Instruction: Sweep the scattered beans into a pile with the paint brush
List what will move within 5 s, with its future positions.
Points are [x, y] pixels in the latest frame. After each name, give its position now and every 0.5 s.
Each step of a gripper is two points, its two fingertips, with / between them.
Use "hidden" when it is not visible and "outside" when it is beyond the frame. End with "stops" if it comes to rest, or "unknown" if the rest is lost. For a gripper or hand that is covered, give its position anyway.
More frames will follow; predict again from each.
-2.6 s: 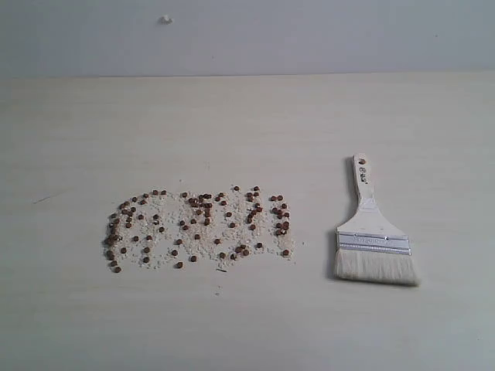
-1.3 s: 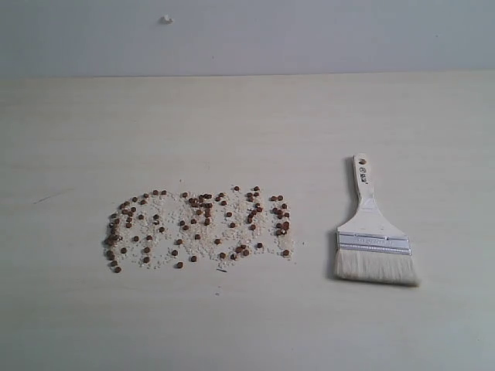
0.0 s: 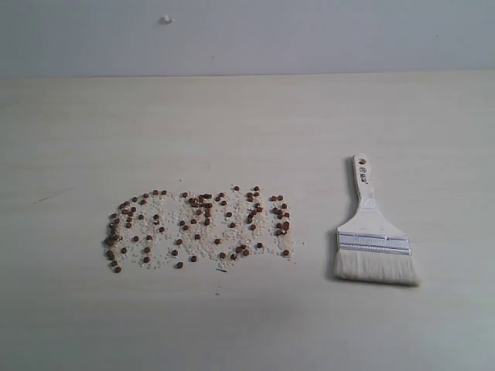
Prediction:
white paint brush: [373, 232] [373, 232] [373, 232] [373, 232] [373, 232] [373, 232] [373, 232] [375, 232] [382, 204] [396, 170] [434, 126]
robot's right gripper: outside [442, 240]/[443, 241] [414, 187]/[414, 187] [391, 162]/[392, 162] [354, 177]/[388, 180] [350, 184]/[385, 187] [351, 205]/[386, 207] [356, 203]/[378, 205] [354, 188]/[377, 188] [369, 133]/[394, 134] [431, 61]/[461, 63]

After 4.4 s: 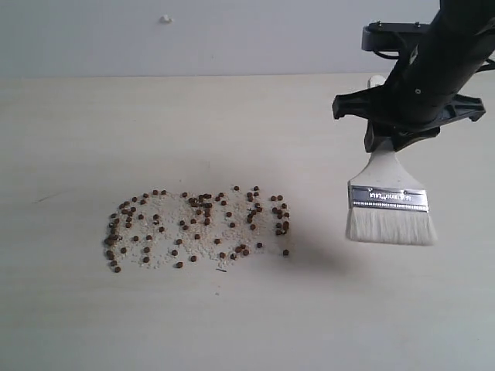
white paint brush: [387, 181] [428, 125] [455, 128] [444, 119] [374, 128] [375, 121] [374, 115] [365, 117] [330, 123] [281, 111] [276, 98]
robot's left gripper: outside outside outside outside outside outside outside [135, 131]/[143, 143] [212, 167]/[222, 203] [213, 119]/[238, 170] [207, 103]/[236, 151]
robot's right gripper: [365, 144]/[390, 144] [415, 72]/[444, 74] [449, 65]/[480, 65] [441, 56]/[470, 57] [368, 60]/[395, 58] [365, 58]/[392, 54] [367, 50]/[395, 46] [357, 61]/[384, 58] [335, 78]/[360, 77] [267, 52]/[294, 48] [266, 42]/[294, 37]

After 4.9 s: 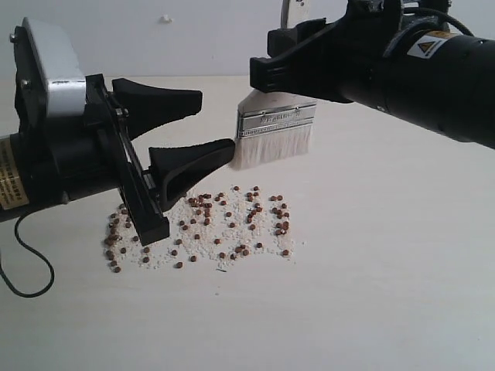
white paint brush: [277, 100] [270, 91] [252, 101] [242, 105] [239, 106] [236, 107] [241, 106] [221, 103] [183, 97] [126, 98] [120, 102]
robot's left gripper: [207, 103]/[236, 151] [218, 121]/[245, 165] [223, 103]/[251, 147] [222, 99]/[251, 141] [232, 113]/[247, 137] [234, 117]/[241, 127] [239, 118]/[246, 129] [229, 106]/[236, 115] [180, 104]/[187, 115] [110, 107]/[119, 121] [104, 108]/[114, 122]
robot's right gripper: [267, 43]/[295, 39] [260, 35]/[288, 29] [230, 39]/[260, 32] [223, 50]/[252, 43] [216, 54]/[245, 46] [217, 52]/[246, 46] [248, 8]/[306, 3] [364, 1]/outside [469, 117]/[469, 117] outside outside

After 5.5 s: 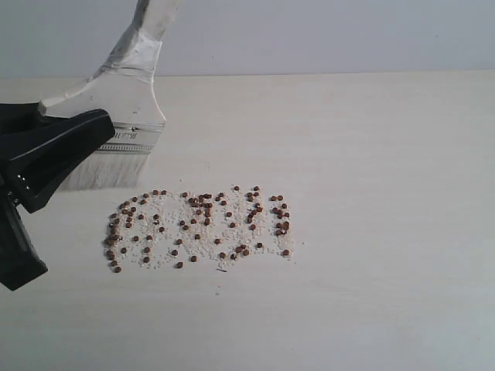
robot's left gripper: [103, 106]/[112, 120] [103, 106]/[112, 119] [103, 108]/[113, 122] [104, 109]/[113, 122] [105, 111]/[114, 124] [99, 110]/[109, 121] [99, 103]/[109, 113] [103, 109]/[113, 119] [106, 113]/[116, 125] [107, 115]/[117, 127] [102, 101]/[112, 112]
robot's right gripper: outside outside outside outside outside outside [393, 31]/[415, 31] [361, 4]/[403, 7] outside [340, 49]/[370, 63] [305, 86]/[349, 94]

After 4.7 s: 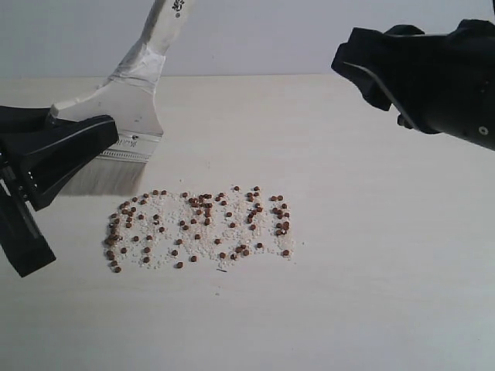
white paint brush: [118, 109] [104, 98] [99, 92] [89, 95] [77, 99] [66, 103] [75, 112] [82, 119] [87, 122] stops
robot's left gripper: [107, 115]/[117, 127] [97, 97]/[107, 108] [89, 96]/[100, 108] [91, 102]/[102, 114] [83, 83]/[94, 96] [43, 105]/[55, 117] [67, 122]/[79, 133] [70, 125]/[82, 136] [73, 127]/[85, 139] stops
robot's right gripper: [334, 54]/[365, 67] [298, 84]/[341, 92] [250, 52]/[294, 58] outside [245, 83]/[295, 86] [189, 87]/[250, 74] [97, 71]/[168, 70] [42, 57]/[122, 62] [32, 67]/[112, 71] [32, 61]/[109, 66] [52, 64]/[93, 68]

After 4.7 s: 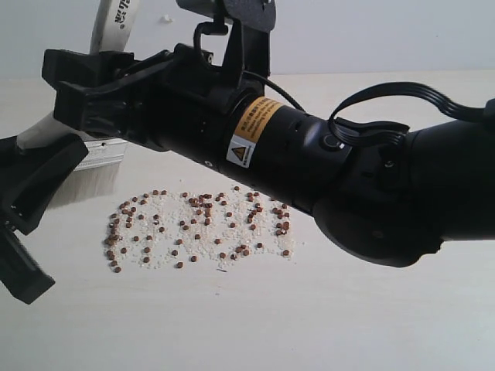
white paint brush: [88, 123] [89, 123] [90, 124] [89, 124] [96, 126] [93, 127] [87, 134] [100, 136] [105, 134] [101, 126] [73, 124]
robot's left gripper: [74, 129]/[86, 140] [75, 129]/[87, 141] [75, 130]/[87, 141] [75, 129]/[87, 141] [79, 133]/[90, 144] [81, 137]/[91, 147] [79, 145]/[88, 154] [89, 143]/[95, 151] [94, 146]/[99, 155] [89, 136]/[96, 148] [63, 130]/[72, 140]
robot's right gripper: [43, 62]/[102, 67] [52, 64]/[93, 68] [49, 64]/[94, 69] [39, 58]/[99, 64] [61, 61]/[131, 55] [79, 51]/[153, 38] [210, 49]/[272, 28] [296, 9]/outside [268, 64]/[319, 51] [192, 26]/[246, 44] [95, 53]/[161, 65]

